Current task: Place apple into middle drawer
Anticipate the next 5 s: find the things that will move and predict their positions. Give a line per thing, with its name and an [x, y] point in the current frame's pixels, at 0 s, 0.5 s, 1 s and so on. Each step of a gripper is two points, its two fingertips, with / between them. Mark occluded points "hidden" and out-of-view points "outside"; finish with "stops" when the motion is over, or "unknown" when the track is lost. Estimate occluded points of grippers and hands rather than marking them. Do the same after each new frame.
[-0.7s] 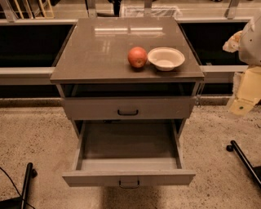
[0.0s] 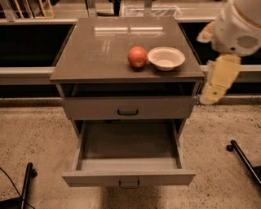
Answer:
red apple: [137, 57] [137, 57] [137, 57] [137, 57] [137, 57] [137, 57] [136, 58] [134, 59] [131, 60] [128, 54] [132, 54]
robot gripper with yellow fingers: [207, 101]/[205, 89] [173, 84]/[172, 71] [139, 67]/[138, 53] [130, 61]/[130, 47] [130, 60]/[130, 46] [133, 65]/[134, 49] [133, 68]/[133, 50] [131, 69]/[129, 50] [128, 70]/[126, 50] [127, 66]/[121, 45] [128, 68]/[124, 44]

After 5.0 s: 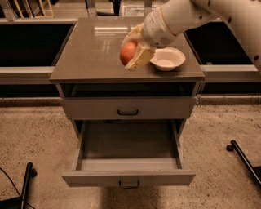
red apple: [132, 54] [133, 59] [135, 77] [136, 94] [139, 99] [145, 111] [150, 124] [153, 130] [154, 140] [153, 147] [150, 146]
robot gripper with yellow fingers: [128, 68]/[124, 44] [129, 73]/[125, 49] [129, 89]/[127, 67] [130, 106]/[131, 84] [133, 110]/[135, 90] [139, 121]/[142, 103] [144, 131]/[148, 116] [147, 137]/[151, 122] [148, 147]/[151, 133] [148, 154]/[149, 141] [146, 153]/[148, 140]

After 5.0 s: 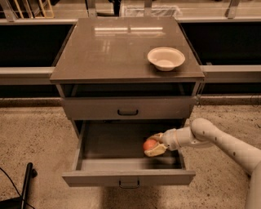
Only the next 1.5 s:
red apple: [150, 146] [145, 145] [140, 144] [137, 144]
robot gripper with yellow fingers: [146, 153]/[148, 140] [141, 152]/[143, 139] [137, 152]/[138, 138] [133, 151]/[134, 137]

